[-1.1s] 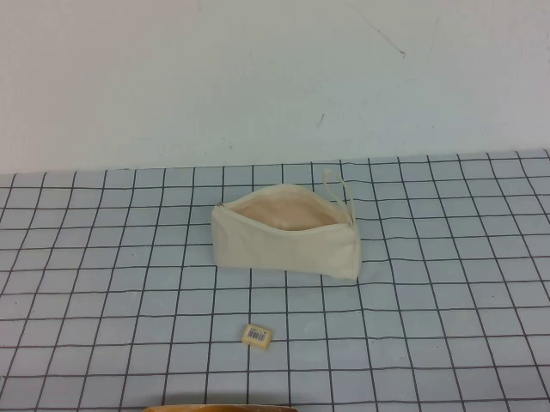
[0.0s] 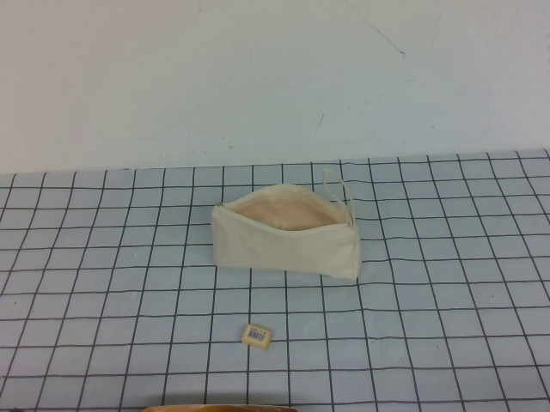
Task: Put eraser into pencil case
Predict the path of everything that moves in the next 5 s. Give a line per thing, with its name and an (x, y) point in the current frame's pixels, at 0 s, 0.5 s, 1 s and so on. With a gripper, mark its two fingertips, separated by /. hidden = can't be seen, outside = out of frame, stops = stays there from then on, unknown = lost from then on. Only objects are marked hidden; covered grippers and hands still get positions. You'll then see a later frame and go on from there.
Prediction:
robot's left gripper: outside (36, 397)/(36, 397) (75, 317)/(75, 317) (167, 302)/(177, 309) (233, 308)/(269, 329) (240, 328)/(275, 349) (245, 331)/(264, 342) (291, 155)/(313, 165) (270, 193)/(294, 206) (275, 154)/(282, 157) (235, 230)/(235, 230)

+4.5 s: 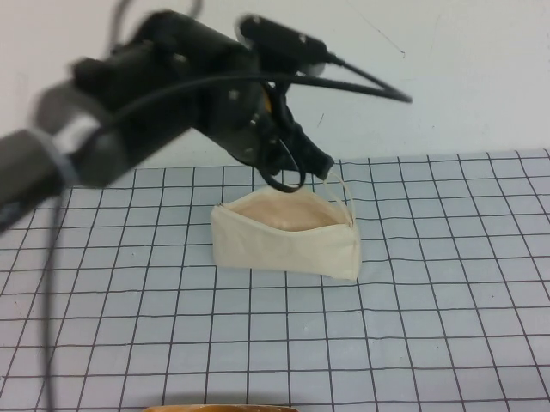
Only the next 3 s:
robot's left gripper: (275, 154)/(282, 157) (235, 230)/(235, 230) (117, 330)/(117, 330) (32, 329)/(32, 329) outside outside outside

